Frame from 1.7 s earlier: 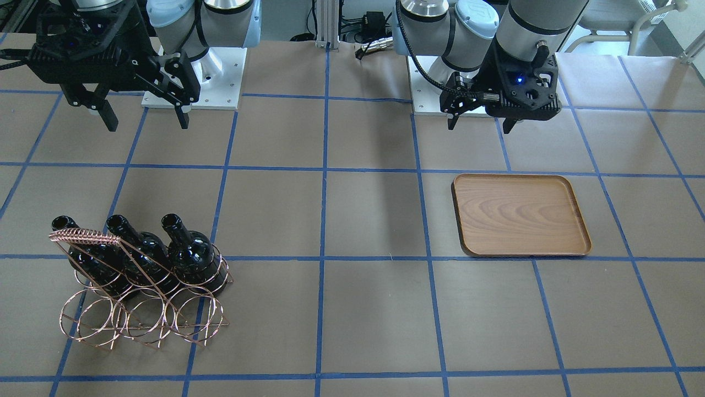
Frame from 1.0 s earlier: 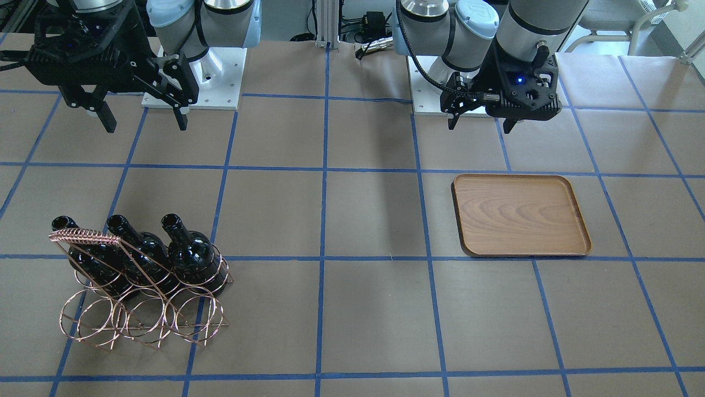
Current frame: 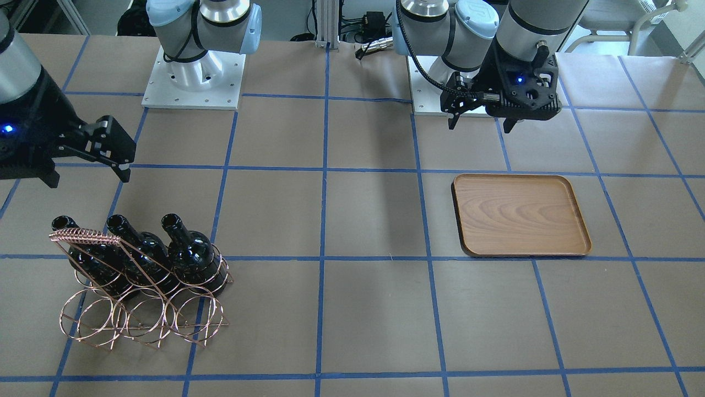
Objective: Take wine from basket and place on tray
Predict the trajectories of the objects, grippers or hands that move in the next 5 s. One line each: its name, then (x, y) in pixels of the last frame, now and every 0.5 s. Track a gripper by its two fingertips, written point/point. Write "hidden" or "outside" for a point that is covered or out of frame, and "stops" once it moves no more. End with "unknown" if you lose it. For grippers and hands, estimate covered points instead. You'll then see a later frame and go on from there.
dark wine bottle: (144, 258) (144, 258) (144, 258) (144, 258) (134, 236) (122, 211) (188, 201) (262, 194) (321, 191) (352, 197) (373, 203)
robot's left gripper: (502, 130)/(452, 126) (502, 130)/(452, 126) (502, 130)/(452, 127) (503, 130)/(453, 127) (502, 130)/(452, 126) (502, 130)/(452, 126) (507, 130)/(456, 126) (516, 130)/(465, 127) (530, 130)/(479, 127) (537, 129)/(485, 127) (538, 129)/(486, 126)
robot's right gripper: (124, 173)/(56, 177) (134, 208)/(74, 213) (144, 223)/(93, 227) (136, 228)/(108, 229) (127, 225)/(107, 226) (99, 168)/(76, 168) (150, 126)/(128, 125) (257, 133)/(239, 132) (342, 158)/(325, 155) (377, 162)/(361, 159) (385, 170)/(369, 167)

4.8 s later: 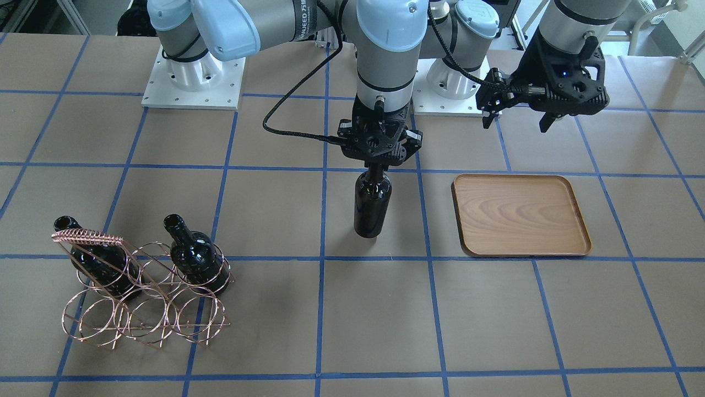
dark wine bottle: (372, 201) (375, 207) (377, 212) stops
robot's left gripper: (538, 129)/(486, 126) (537, 128)/(486, 125) (538, 128)/(486, 124) (538, 125)/(486, 121) (537, 124)/(486, 121) (519, 131)/(468, 130) (450, 146)/(400, 144) (414, 170)/(367, 166) (406, 182)/(367, 179) (401, 185)/(371, 183) (398, 188)/(371, 186)
robot's right gripper: (383, 167)/(366, 164) (387, 173)/(371, 170) (389, 174)/(370, 170) (397, 174)/(358, 168) (348, 166)/(296, 160) (233, 136)/(174, 132) (185, 121)/(124, 115) (174, 113)/(111, 106) (179, 114)/(116, 107) (209, 119)/(145, 114) (209, 123)/(145, 118)

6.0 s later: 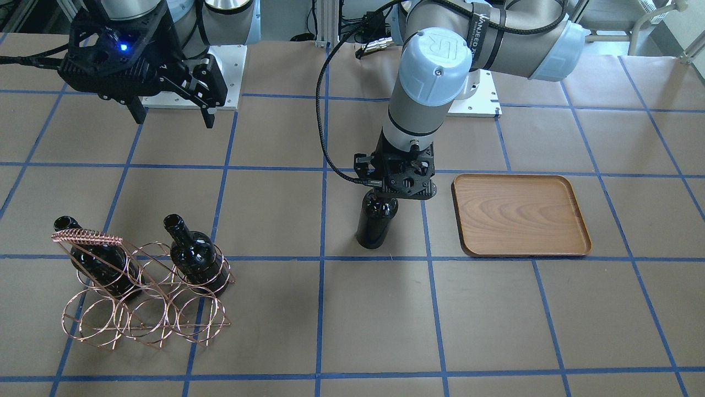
dark wine bottle: (378, 214) (415, 215) (452, 214) (486, 206) (520, 197) (547, 191) stops
robot's left gripper: (393, 191)/(373, 189) (401, 193)/(385, 191) (490, 186)/(472, 184) (571, 173)/(554, 170) (581, 169)/(565, 166) (578, 168)/(563, 165) (576, 172)/(561, 168) (575, 173)/(559, 170) (603, 162)/(558, 156) (608, 141)/(556, 139) (549, 127)/(495, 127)

